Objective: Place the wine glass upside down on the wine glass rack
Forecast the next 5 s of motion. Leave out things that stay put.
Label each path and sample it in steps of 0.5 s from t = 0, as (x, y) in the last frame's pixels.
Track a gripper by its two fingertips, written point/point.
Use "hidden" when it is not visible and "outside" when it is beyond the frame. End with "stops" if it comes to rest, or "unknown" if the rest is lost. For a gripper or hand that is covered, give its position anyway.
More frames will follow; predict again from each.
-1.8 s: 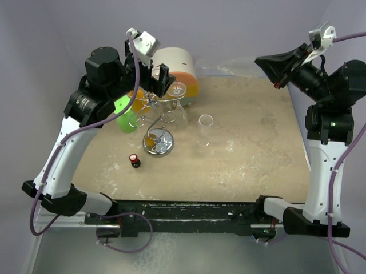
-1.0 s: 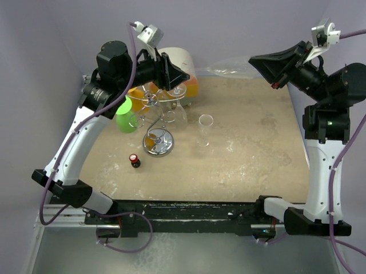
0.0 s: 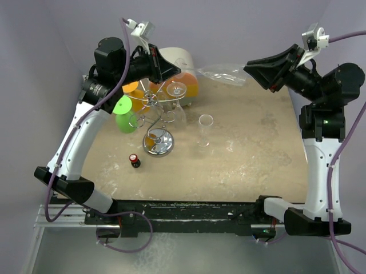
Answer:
clear champagne flute: (214, 73) (202, 77) (196, 92) (194, 118) (191, 127) (188, 129) (180, 128) (172, 134) (168, 136) (169, 135) (174, 136)
robot's left gripper: (180, 69)/(180, 69) (165, 64)/(165, 64) (168, 74)/(168, 74) (178, 92)/(178, 92) (177, 100)/(177, 100) (175, 100)/(175, 100) (171, 101)/(171, 101) (164, 104)/(164, 104) (163, 108)/(163, 108) (164, 110)/(164, 110) (168, 110)/(168, 110)
robot's right gripper: (245, 66)/(248, 62) (246, 72)/(257, 62) (248, 86)/(262, 76) (243, 116)/(256, 107) (242, 119)/(254, 110) stops

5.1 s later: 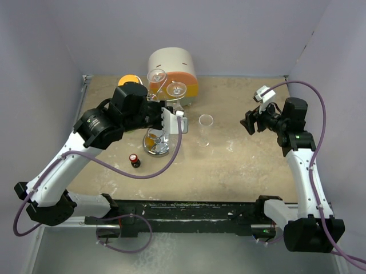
clear champagne flute: (174, 136) (179, 135) (177, 134) (173, 135) (170, 135) (168, 135) (171, 135) (172, 134) (172, 131) (172, 129) (172, 128)
robot's left gripper: (169, 110)/(169, 110) (172, 107)/(172, 107) (171, 107)/(171, 107) (169, 107)/(169, 107) (168, 107)/(168, 108) (167, 107)/(167, 110) (165, 107)/(165, 111) (162, 105)/(162, 111) (157, 102)/(157, 109) (150, 85)/(156, 105) (127, 61)/(145, 86)
robot's right gripper: (241, 121)/(253, 111) (241, 121)/(253, 111) (241, 121)/(253, 111) (241, 121)/(253, 111) (240, 124)/(252, 114) (240, 124)/(252, 114) (240, 124)/(252, 114) (240, 124)/(252, 114) (240, 125)/(252, 114) (239, 121)/(251, 109) (225, 112)/(235, 100)

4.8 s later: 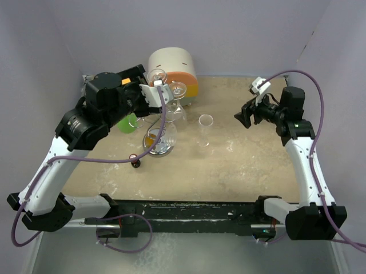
clear wide wine glass: (205, 130) (205, 130) (205, 130) (206, 130) (207, 129) (219, 116) (232, 89) (227, 70) (214, 69) (209, 71) (208, 72)
robot's left gripper: (141, 71)/(153, 96) (115, 55)/(138, 79) (112, 55)/(135, 78) (112, 56)/(135, 79) (112, 56)/(135, 80) (113, 57)/(136, 80) (136, 66)/(157, 87) (151, 69)/(170, 87) (164, 68)/(181, 81) (171, 71)/(180, 76) (179, 76)/(183, 78)
robot's right gripper: (234, 115)/(246, 103) (215, 111)/(225, 101) (206, 116)/(213, 110) (210, 118)/(213, 115) (213, 117)/(214, 116) (224, 107)/(225, 107) (248, 80)/(249, 79) (247, 57)/(249, 56) (231, 60)/(232, 59) stops

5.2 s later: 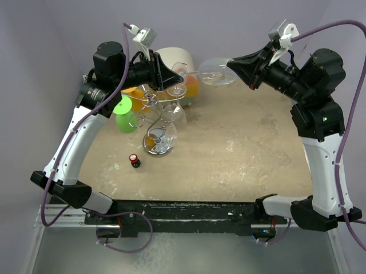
clear wide wine glass: (208, 72) (207, 73) (201, 73) (195, 74) (186, 86) (174, 120) (159, 139) (156, 139) (152, 136) (149, 134) (145, 134)
robot's left gripper: (180, 76)/(183, 78) (179, 76)/(180, 77) (178, 75)/(178, 75) (170, 72)/(170, 72) (157, 70)/(157, 70) (154, 102)/(154, 102) (145, 114)/(145, 114) (142, 113)/(142, 113) (142, 109)/(142, 109) (139, 107)/(139, 107) (135, 107)/(135, 107)
robot's right gripper: (229, 61)/(230, 60) (228, 62)/(229, 61) (225, 66)/(226, 65) (224, 75)/(230, 65) (229, 81)/(244, 64) (234, 92)/(257, 76) (241, 110)/(262, 96) (242, 115)/(262, 102) stops

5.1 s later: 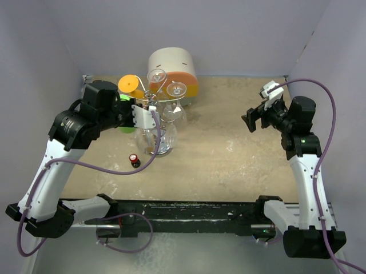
robot's left gripper: (134, 108)/(134, 108) (131, 108)/(131, 108) (129, 111)/(129, 111) (130, 114)/(130, 114) (135, 115)/(135, 115) (138, 116)/(138, 116) (140, 117)/(140, 117) (140, 116)/(140, 118) (140, 116)/(140, 120) (141, 115)/(141, 121) (142, 117)/(143, 124)

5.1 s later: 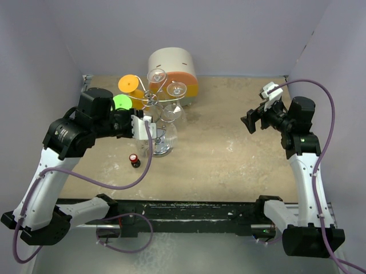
robot's left gripper: (142, 117)/(143, 125) (144, 116)/(144, 127) (142, 113)/(144, 130) (122, 95)/(135, 122) (69, 82)/(99, 90) (61, 100)/(89, 97) (59, 105)/(87, 102) (59, 108)/(88, 106) (59, 112)/(88, 110) (63, 113)/(92, 111) (63, 113)/(92, 111)
robot's right gripper: (242, 117)/(260, 104) (242, 117)/(260, 104) (242, 117)/(260, 104) (249, 112)/(270, 102) (259, 100)/(283, 96) (262, 99)/(287, 95) (266, 99)/(292, 95) (262, 103)/(288, 96) (263, 107)/(289, 100) stops

